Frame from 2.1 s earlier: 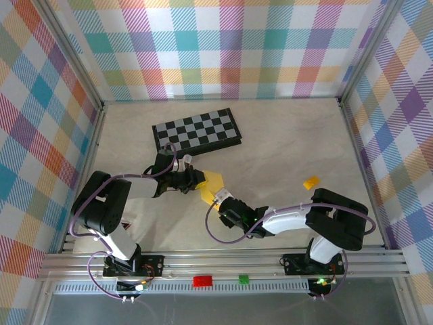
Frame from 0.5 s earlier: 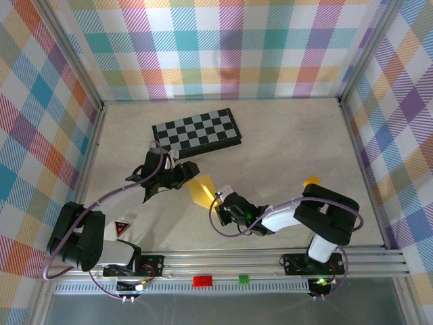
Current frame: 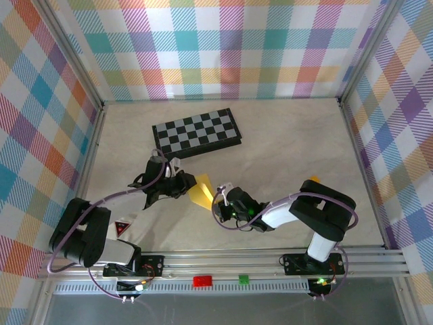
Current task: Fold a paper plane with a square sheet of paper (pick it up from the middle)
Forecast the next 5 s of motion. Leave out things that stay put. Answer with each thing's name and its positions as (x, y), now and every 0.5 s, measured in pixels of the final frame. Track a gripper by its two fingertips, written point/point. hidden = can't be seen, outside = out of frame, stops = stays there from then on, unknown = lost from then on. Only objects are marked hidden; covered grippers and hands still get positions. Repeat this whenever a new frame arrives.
robot's left gripper: (196, 183)/(198, 182) (206, 187)/(207, 186) (206, 187)/(207, 186) (205, 185)/(206, 184) (207, 188)/(207, 188) (208, 189)/(209, 188) (207, 189)/(208, 189) (205, 190)/(205, 189) stops

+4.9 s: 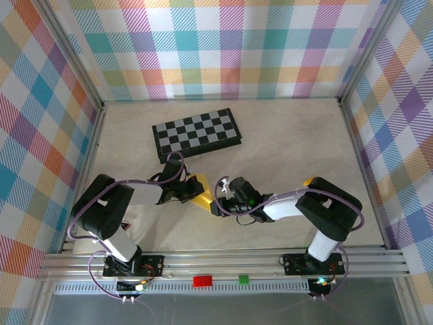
robot's right gripper: (211, 207)/(215, 206) (212, 203)/(217, 202) (216, 209)/(216, 209) (216, 210)/(216, 210) (217, 213)/(218, 213) (220, 216)/(220, 216) (212, 204)/(214, 204) (209, 205)/(209, 205) (218, 213)/(218, 213) (204, 198)/(204, 198) (212, 208)/(213, 208)

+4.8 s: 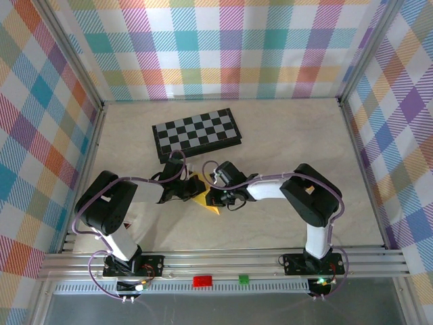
robot's left gripper: (205, 189)/(205, 189) (205, 189)/(205, 189) (205, 189)/(205, 189) (205, 189)/(205, 189) (205, 189)/(205, 189) (209, 189)/(209, 189) (204, 190)/(204, 190) (197, 179)/(197, 179) (206, 188)/(206, 188) (196, 178)/(196, 178) (189, 171)/(189, 171)

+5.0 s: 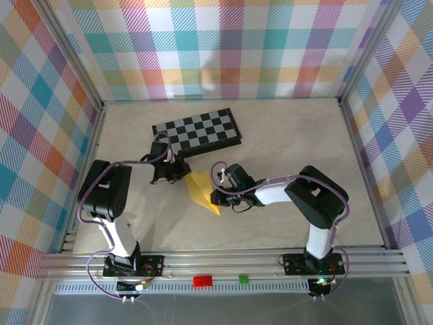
yellow folded paper: (202, 191) (202, 193) (202, 193) (202, 193) (203, 194) (205, 195) (206, 196) (206, 196) (206, 196) (207, 197) (208, 200)
robot's left gripper: (189, 171)/(189, 171) (187, 174)/(187, 174) (206, 189)/(206, 189) (197, 179)/(197, 179) (187, 171)/(187, 171) (200, 176)/(200, 176) (201, 182)/(202, 182) (201, 183)/(202, 183) (200, 179)/(200, 179) (205, 187)/(205, 187) (205, 189)/(205, 189)
robot's right gripper: (212, 202)/(212, 202) (214, 204)/(214, 204) (214, 204)/(214, 204) (213, 204)/(213, 204) (213, 204)/(213, 204) (211, 206)/(216, 206) (220, 208)/(227, 209) (224, 213)/(232, 214) (223, 213)/(231, 215) (221, 220)/(229, 223) (219, 220)/(226, 223)

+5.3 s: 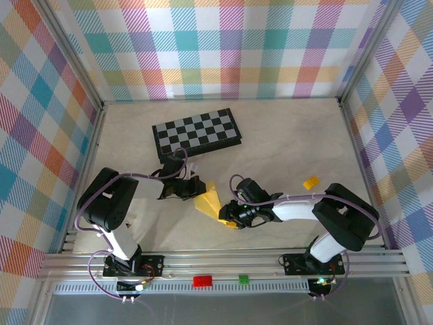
yellow folded paper: (208, 201) (214, 194) (220, 187) (225, 183) (227, 188) (228, 192) (227, 192) (225, 192) (225, 194) stops
robot's left gripper: (207, 191)/(207, 191) (207, 191)/(207, 191) (204, 192)/(207, 190) (185, 179)/(194, 175) (172, 182)/(182, 176) (172, 186)/(182, 180) (174, 187)/(184, 181) (174, 187)/(183, 181) (176, 187)/(184, 183) (186, 185)/(189, 184) (215, 186)/(217, 185)
robot's right gripper: (219, 220)/(226, 223) (216, 213)/(222, 216) (219, 213)/(220, 213) (239, 193)/(240, 193) (243, 206)/(245, 204) (228, 201)/(239, 196) (230, 206)/(233, 206) (226, 206)/(229, 206) (224, 209)/(226, 210) (219, 201)/(224, 203) (239, 195)/(244, 198)

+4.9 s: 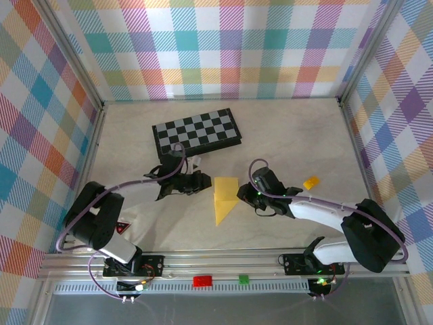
robot's left gripper: (211, 185)/(213, 184) (219, 188)/(221, 187) (220, 190)/(220, 190) (220, 190)/(220, 190) (220, 190)/(220, 190) (220, 190)/(220, 190) (220, 190)/(220, 190) (220, 190)/(220, 190) (219, 190)/(219, 190) (212, 186)/(216, 185) (215, 200)/(222, 202)
robot's right gripper: (239, 194)/(244, 196) (235, 199)/(242, 203) (234, 197)/(242, 201) (232, 193)/(239, 198) (234, 193)/(241, 198) (230, 191)/(235, 195) (227, 183)/(231, 185) (226, 183)/(229, 185) (228, 186)/(228, 186) (239, 187)/(239, 187) (238, 190)/(238, 190)

